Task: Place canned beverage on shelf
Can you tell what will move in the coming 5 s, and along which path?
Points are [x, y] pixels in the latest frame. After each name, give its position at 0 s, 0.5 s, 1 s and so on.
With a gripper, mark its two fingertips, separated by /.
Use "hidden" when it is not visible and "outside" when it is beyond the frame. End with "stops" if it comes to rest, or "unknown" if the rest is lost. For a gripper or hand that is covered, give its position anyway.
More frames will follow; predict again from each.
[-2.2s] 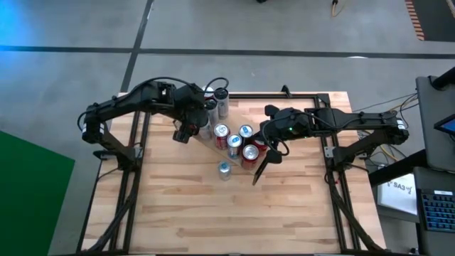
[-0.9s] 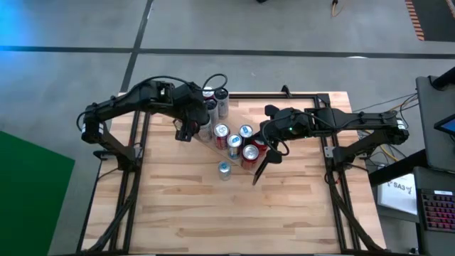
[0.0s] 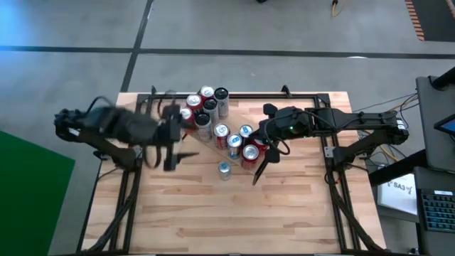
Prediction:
robot's left gripper: [200, 127]/[200, 150] [196, 147]/[198, 169] [189, 140]/[193, 160] [180, 126]/[188, 145] [193, 133]/[196, 140] [200, 137]/[200, 138] [201, 133]/[201, 133] [200, 131]/[200, 131] [199, 129]/[199, 130] [198, 132]/[199, 132] [195, 131]/[196, 131]
robot's right gripper: [249, 137]/[249, 137] [243, 132]/[243, 132] [231, 126]/[231, 126] [216, 116]/[216, 116] [207, 116]/[207, 116] [209, 118]/[209, 118] [211, 117]/[211, 117] [211, 118]/[211, 118] [212, 112]/[212, 112] [212, 112]/[212, 112] [213, 107]/[213, 107]

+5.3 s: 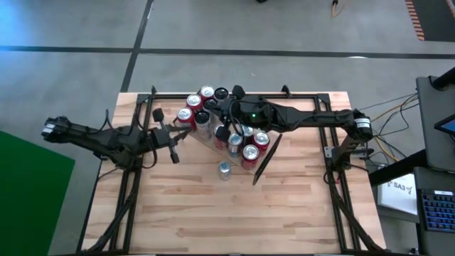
robot's left gripper: [192, 128]/[192, 128] [193, 124]/[193, 124] [193, 129]/[193, 129] [197, 123]/[197, 123] [197, 120]/[197, 120] [197, 120]/[197, 120] [197, 119]/[197, 119] [195, 115]/[195, 115] [193, 113]/[193, 113] stops
robot's right gripper: [210, 107]/[210, 107] [207, 112]/[207, 112] [208, 115]/[208, 115] [208, 117]/[208, 117] [207, 119]/[207, 119] [207, 121]/[207, 121] [207, 122]/[207, 122] [212, 107]/[212, 107] [213, 103]/[213, 103] [212, 100]/[212, 100] [213, 103]/[213, 103]

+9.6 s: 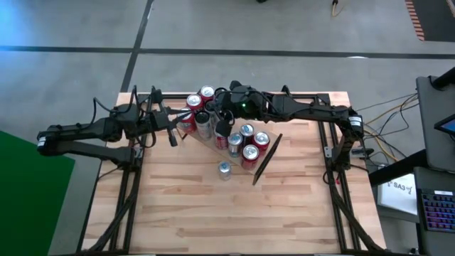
robot's left gripper: [192, 111]/[192, 111] [192, 111]/[192, 111] [192, 111]/[192, 111] [192, 111]/[192, 111] [192, 111]/[192, 111] [192, 111]/[192, 111] [194, 120]/[194, 120] [197, 140]/[197, 140] [196, 151]/[196, 151] [201, 155]/[201, 155] [205, 167]/[205, 167]
robot's right gripper: [212, 105]/[212, 105] [214, 108]/[214, 108] [215, 108]/[215, 108] [217, 104]/[217, 104] [224, 92]/[224, 92] [224, 94]/[224, 94] [229, 117]/[230, 117] [226, 125]/[226, 124] [222, 132]/[222, 132] [234, 140]/[234, 140] [248, 148]/[248, 148]

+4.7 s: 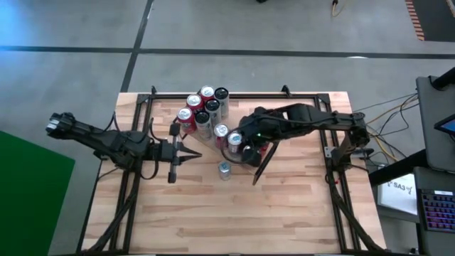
small silver can with blue tab: [225, 171] [225, 171] [225, 171] [225, 171] [225, 171] [225, 171] [225, 171] [225, 171] [225, 171] [225, 171] [218, 186]
robot's left gripper: [202, 155]/[202, 155] [207, 175]/[207, 175] [209, 195]/[209, 195] [217, 213]/[217, 213] [216, 194]/[216, 194] [219, 184]/[219, 185] [216, 169]/[222, 183] [219, 164]/[227, 179] [223, 165]/[229, 177] [224, 169]/[228, 177] [221, 180]/[223, 191]
robot's right gripper: [242, 140]/[242, 140] [253, 157]/[253, 157] [263, 184]/[263, 184] [272, 206]/[272, 206] [274, 200]/[274, 200] [273, 191]/[273, 191] [269, 185]/[269, 185] [268, 183]/[268, 183] [268, 183]/[268, 183] [268, 183]/[268, 183] [265, 190]/[265, 190]

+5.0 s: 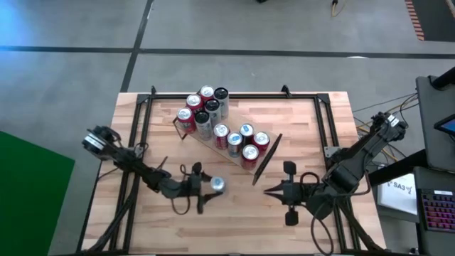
small silver can with blue tab: [218, 186] [218, 203] [222, 210] [223, 212] [223, 211] [223, 210] [223, 209] [224, 206] [225, 204] [231, 197] [238, 189]
robot's left gripper: [221, 180]/[223, 191] [222, 198]/[221, 211] [225, 205]/[224, 219] [227, 205]/[226, 218] [227, 204]/[226, 218] [228, 201]/[227, 215] [228, 200]/[227, 214] [229, 197]/[229, 210] [230, 195]/[230, 209] [229, 193]/[229, 212] [219, 184]/[220, 203]
robot's right gripper: [265, 190]/[265, 190] [245, 206]/[245, 206] [236, 205]/[236, 205] [238, 216]/[235, 206] [233, 218]/[230, 203] [227, 215]/[224, 200] [227, 215]/[224, 201] [226, 217]/[222, 197] [222, 210]/[219, 195] [223, 208]/[220, 194] [233, 198]/[231, 184]

